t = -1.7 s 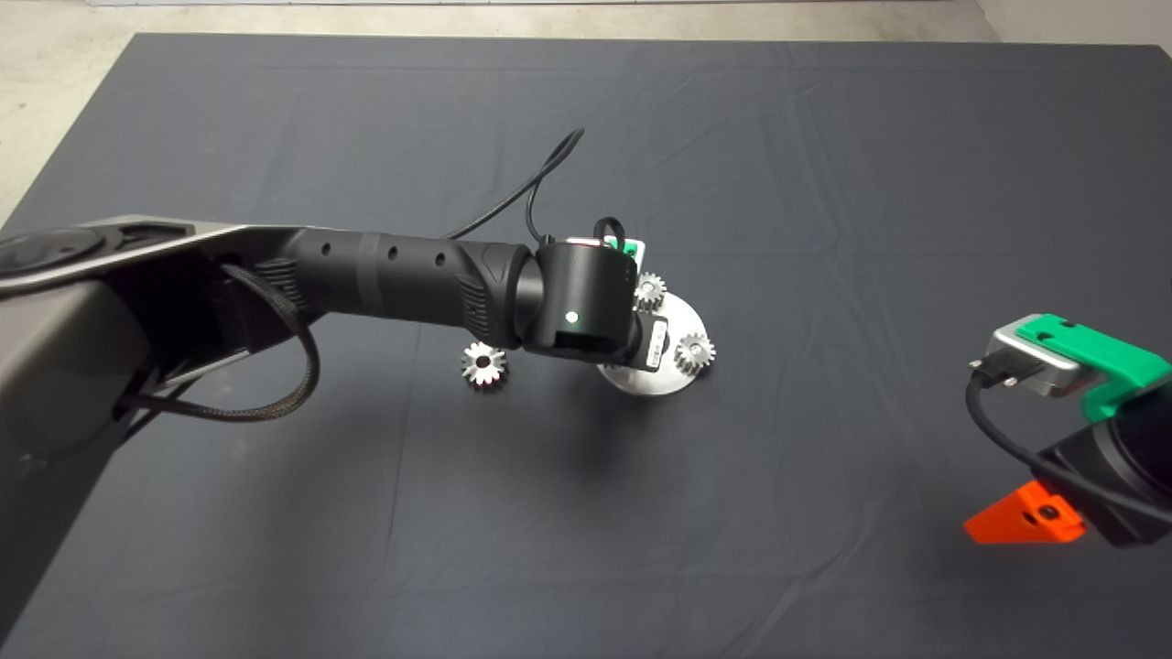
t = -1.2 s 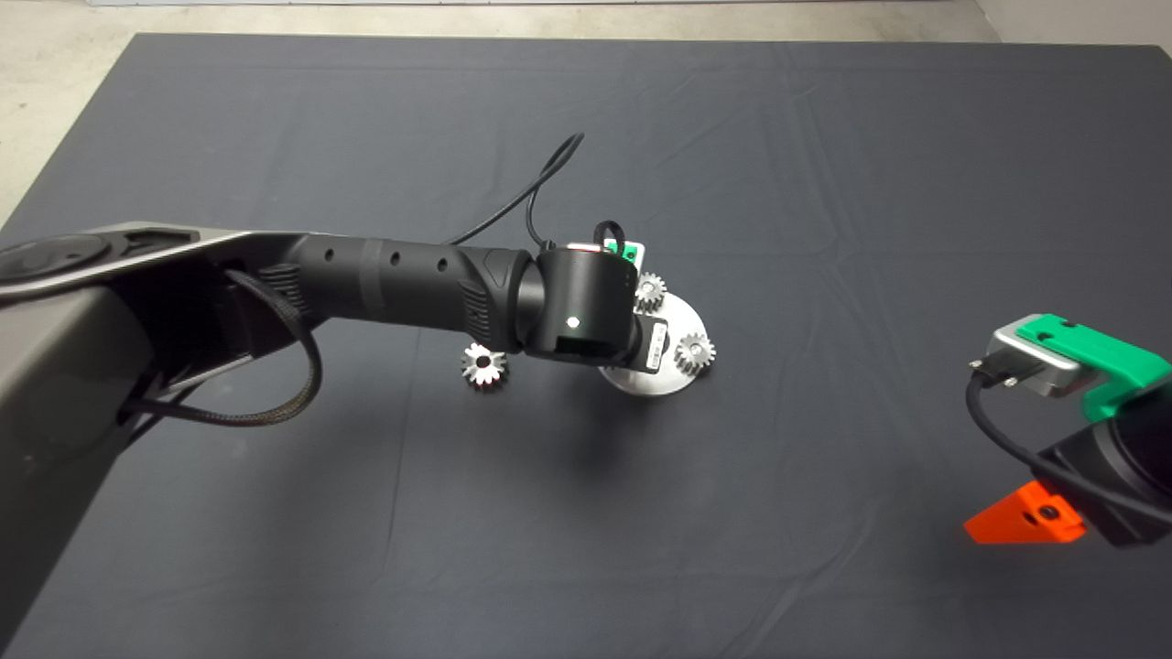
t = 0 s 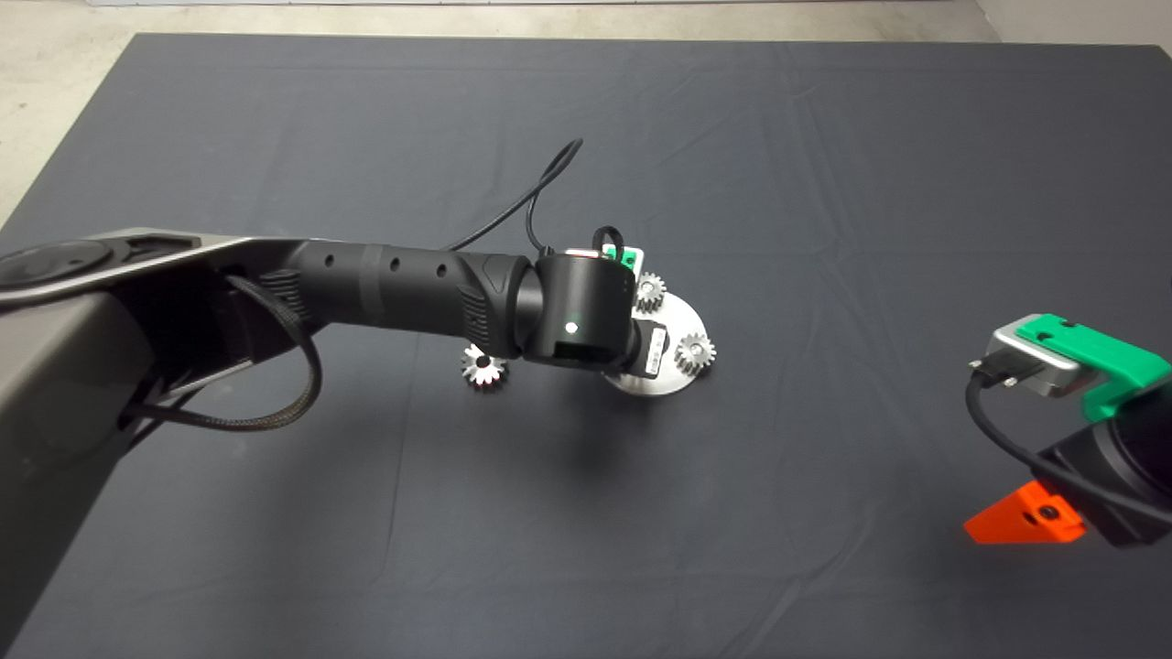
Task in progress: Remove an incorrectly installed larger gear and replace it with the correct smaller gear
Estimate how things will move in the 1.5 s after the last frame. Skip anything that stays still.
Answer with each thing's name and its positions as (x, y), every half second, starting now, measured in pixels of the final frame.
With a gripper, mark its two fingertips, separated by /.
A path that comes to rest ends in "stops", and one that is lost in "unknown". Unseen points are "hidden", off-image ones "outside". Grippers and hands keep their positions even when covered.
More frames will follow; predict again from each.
robot's left gripper: (598, 345)/(639, 352) (555, 331)/(605, 338) (393, 348)/(467, 361) (234, 464)/(336, 482)

